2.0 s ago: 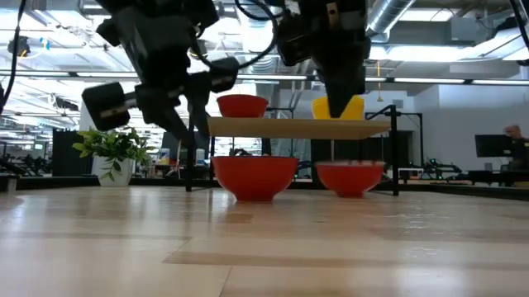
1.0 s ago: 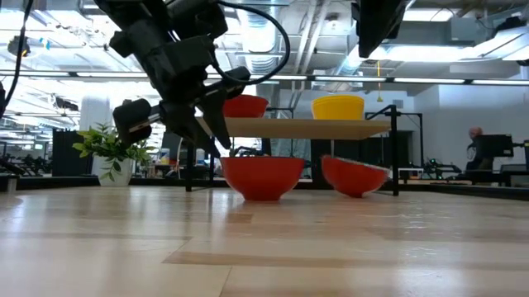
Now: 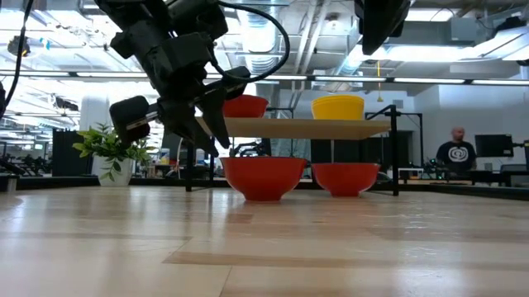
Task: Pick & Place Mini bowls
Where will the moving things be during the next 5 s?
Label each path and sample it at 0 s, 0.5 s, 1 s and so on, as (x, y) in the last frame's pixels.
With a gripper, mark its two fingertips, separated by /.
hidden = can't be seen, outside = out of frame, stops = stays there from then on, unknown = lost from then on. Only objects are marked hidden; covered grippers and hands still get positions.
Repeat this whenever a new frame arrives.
red bowl: (263, 177) (262, 177) (259, 175) (251, 139) (244, 85) (244, 61) (244, 71) (246, 78) (243, 89) (243, 94) (243, 96)
robot's left gripper: (225, 150)/(216, 155) (226, 171)/(217, 176) (223, 173)/(222, 174) (232, 135)/(231, 135) (220, 86)/(220, 86) (222, 49)/(222, 49) (229, 38)/(229, 38) (239, 76)/(239, 76) (233, 85)/(233, 85) stops
robot's right gripper: (368, 55)/(368, 55) (367, 55)/(367, 55) (364, 56)/(364, 56) (358, 56)/(358, 56) (329, 20)/(329, 20) (294, 32)/(294, 32) (306, 89)/(306, 89) (300, 101)/(300, 101) (302, 104)/(302, 104) stops

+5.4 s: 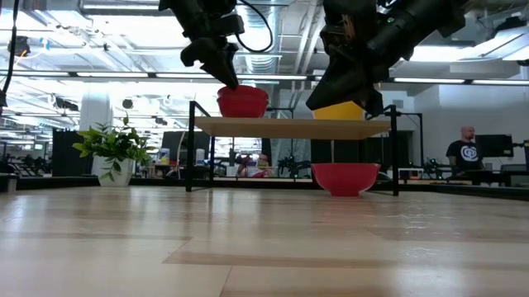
robot's left gripper: (235, 87)/(233, 88) (230, 96)/(228, 97) (235, 79)/(233, 80) (265, 46)/(266, 45) (275, 73)/(275, 73) (269, 83)/(269, 83) (269, 91)/(269, 91) (267, 59)/(267, 59) (231, 26)/(230, 24) (199, 37)/(195, 32) (195, 39)/(191, 34)
robot's right gripper: (309, 106)/(309, 106) (310, 105)/(310, 105) (310, 104)/(310, 104) (308, 106)/(308, 106) (308, 106)/(308, 106) (308, 106)/(308, 106) (308, 106)/(308, 106) (312, 109)/(312, 109) (336, 131)/(337, 133) (348, 142)/(350, 141) (353, 177)/(353, 172)

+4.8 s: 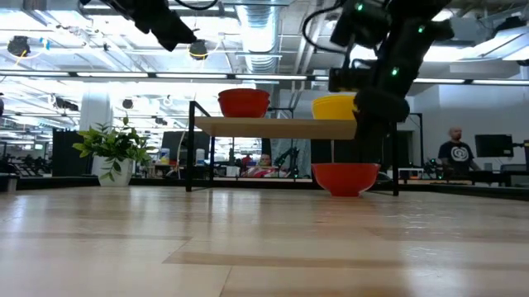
red bowl: (345, 178) (347, 178) (349, 177) (341, 161) (322, 118) (313, 64) (307, 46) (299, 63) (293, 50) (291, 47) (289, 45)
robot's left gripper: (195, 41)/(191, 36) (195, 39)/(191, 34) (195, 39)/(191, 34) (193, 42)/(189, 36) (185, 42)/(182, 36) (153, 11)/(148, 1) (190, 7)/outside (222, 46)/(215, 44) (248, 53)/(241, 59) (251, 44)/(243, 51) (250, 37)/(240, 45)
robot's right gripper: (351, 161)/(352, 158) (349, 183)/(349, 179) (347, 180)/(347, 179) (327, 157)/(327, 157) (313, 114)/(313, 114) (299, 43)/(299, 43) (308, 22)/(308, 22) (303, 41)/(303, 41) (298, 29)/(298, 29) stops

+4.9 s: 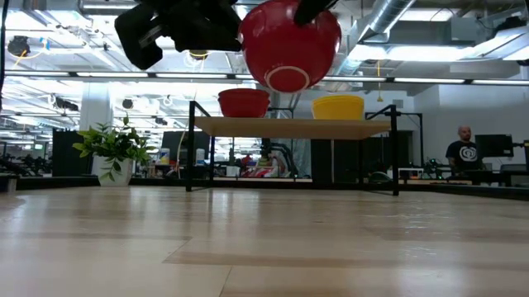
red bowl: (289, 45) (290, 45) (288, 45) (286, 46) (284, 49) (278, 54) (268, 45) (258, 34) (253, 49) (248, 63) (242, 81)
robot's left gripper: (250, 38)/(241, 46) (245, 42)/(243, 43) (242, 39)/(241, 39) (240, 40)/(239, 41) (240, 40)/(240, 40) (240, 54)/(240, 54) (238, 35)/(237, 35) (235, 12)/(235, 12) (232, 7)/(232, 7) (236, 53)/(236, 53) (228, 72)/(228, 72)
robot's right gripper: (296, 27)/(296, 27) (296, 29)/(296, 29) (296, 30)/(295, 32) (296, 31)/(294, 34) (284, 22)/(278, 34) outside outside outside (325, 63)/(325, 63) (317, 111)/(317, 111) (312, 113)/(312, 113)

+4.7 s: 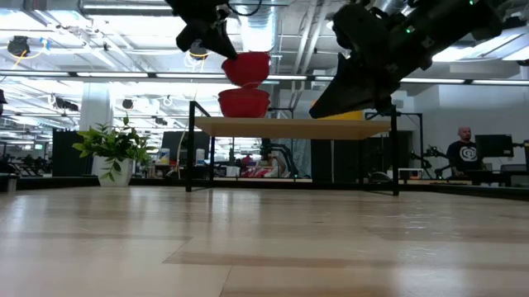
red bowl: (246, 69) (240, 86) (242, 85) (243, 92) stops
robot's left gripper: (235, 57)/(235, 57) (226, 77)/(226, 77) (229, 75)/(229, 75) (231, 81)/(231, 82) (232, 82)/(230, 84) (232, 77)/(228, 80) (224, 48)/(222, 51) outside outside (138, 26)/(131, 14) (139, 59)/(131, 48)
robot's right gripper: (311, 114)/(311, 114) (311, 113)/(311, 113) (311, 113)/(311, 113) (312, 113)/(312, 113) (311, 113)/(311, 113) (311, 113)/(311, 113) (306, 104)/(306, 104) (308, 104)/(308, 104) (332, 9)/(332, 9) (409, 35)/(409, 35) (423, 47)/(423, 47)

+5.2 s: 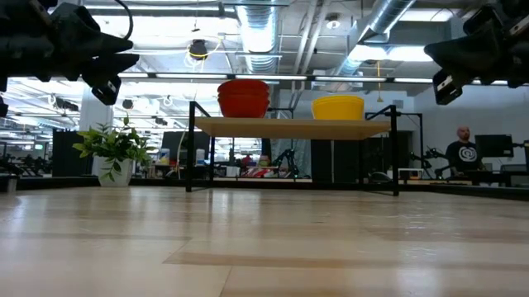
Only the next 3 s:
robot's right gripper: (426, 51)/(426, 51) (435, 46)/(435, 46) stops

